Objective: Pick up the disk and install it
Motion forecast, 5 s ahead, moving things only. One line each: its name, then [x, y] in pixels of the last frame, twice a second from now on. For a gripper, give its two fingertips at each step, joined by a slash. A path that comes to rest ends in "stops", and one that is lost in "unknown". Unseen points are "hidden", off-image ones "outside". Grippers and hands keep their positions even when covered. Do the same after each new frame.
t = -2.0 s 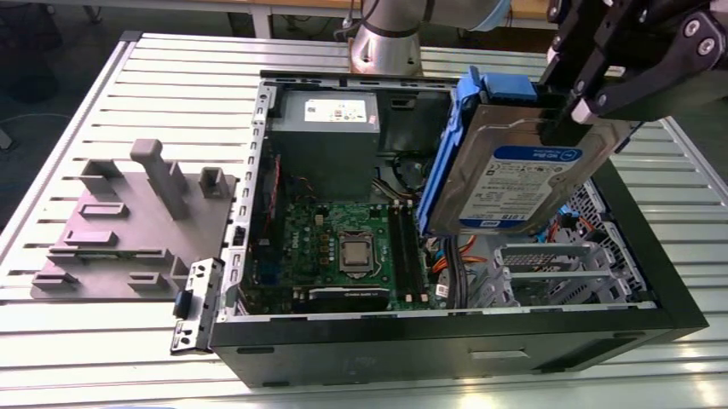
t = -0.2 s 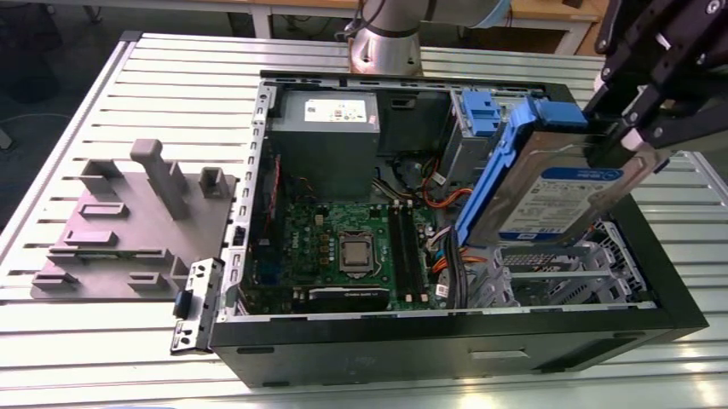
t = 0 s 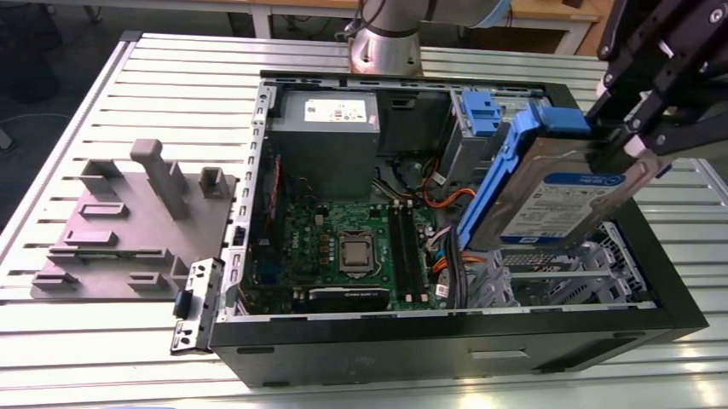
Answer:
hard disk in blue caddy: [556, 186] [566, 195] [579, 199] [593, 202] [605, 205] [607, 210] [607, 213] [606, 215] stops
black two-finger gripper: [602, 167]/[584, 143] [613, 178]/[594, 155] [627, 182]/[608, 159] [643, 186]/[623, 162] [658, 190]/[637, 166] [658, 195]/[637, 171] [658, 197]/[636, 174] [656, 199]/[635, 175] [655, 200]/[633, 176] stops

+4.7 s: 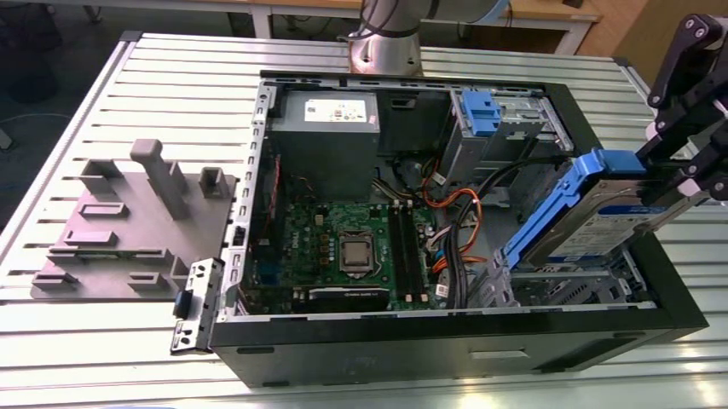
hard disk in blue caddy: [603, 219] [602, 220] [601, 221] [599, 223] [595, 228] [592, 231] [590, 233] [587, 236] [582, 241] [576, 246] [570, 250]
black two-finger gripper: [653, 202]/[631, 178] [652, 204]/[630, 180] [650, 205]/[629, 181] [647, 208]/[626, 184] [642, 213]/[621, 189] [637, 217]/[617, 193] [636, 218]/[615, 194] [632, 221]/[612, 198] [624, 226]/[605, 203] [616, 232]/[598, 209] [609, 237]/[592, 215]

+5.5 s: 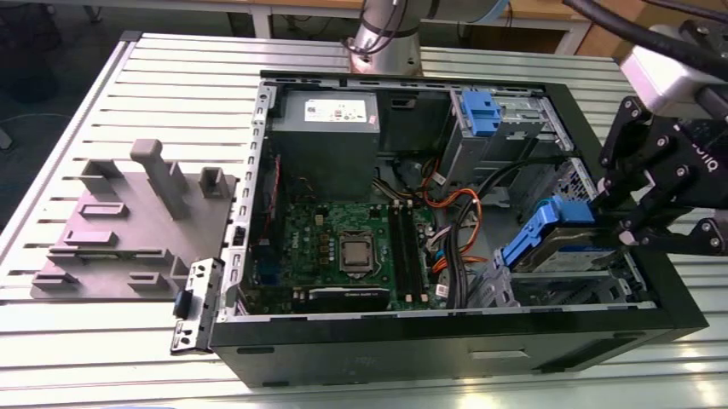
hard disk in blue caddy: [565, 254] [561, 259] [557, 263] [554, 266] [553, 266] [552, 268] [546, 274] [540, 280] [533, 286] stops
black two-finger gripper: [603, 243]/[586, 220] [597, 248]/[580, 225] [592, 253]/[575, 230] [588, 256]/[572, 233] [586, 258]/[570, 235] [585, 259]/[569, 236] [584, 260]/[567, 232] [584, 261]/[564, 228] [584, 262]/[562, 224] [579, 259]/[558, 221] [577, 257]/[555, 218]

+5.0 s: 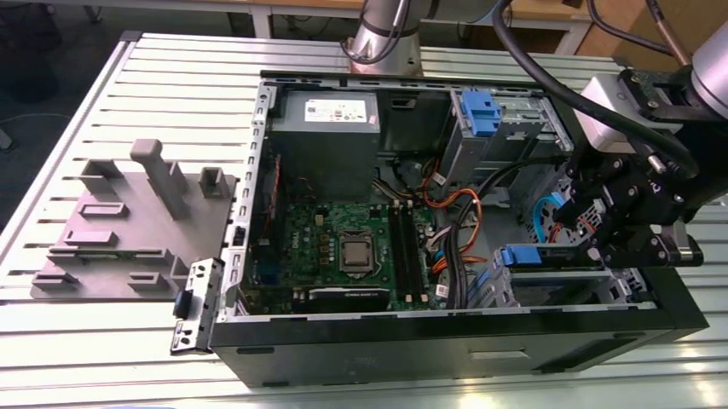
black two-finger gripper: [577, 257]/[555, 218] [577, 255]/[555, 217] [577, 254]/[556, 215] [579, 253]/[557, 214] [579, 252]/[557, 214] [578, 251]/[557, 212] [577, 248]/[556, 209] [574, 244]/[555, 206] stops

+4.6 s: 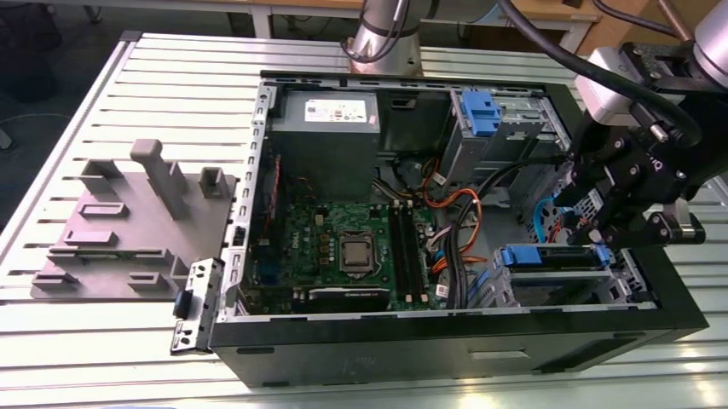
black two-finger gripper: [574, 240]/[555, 201] [577, 240]/[557, 202] [577, 241]/[558, 204] [575, 244]/[556, 207] [574, 245]/[556, 211] [571, 241]/[559, 216] [569, 237]/[561, 222] stops

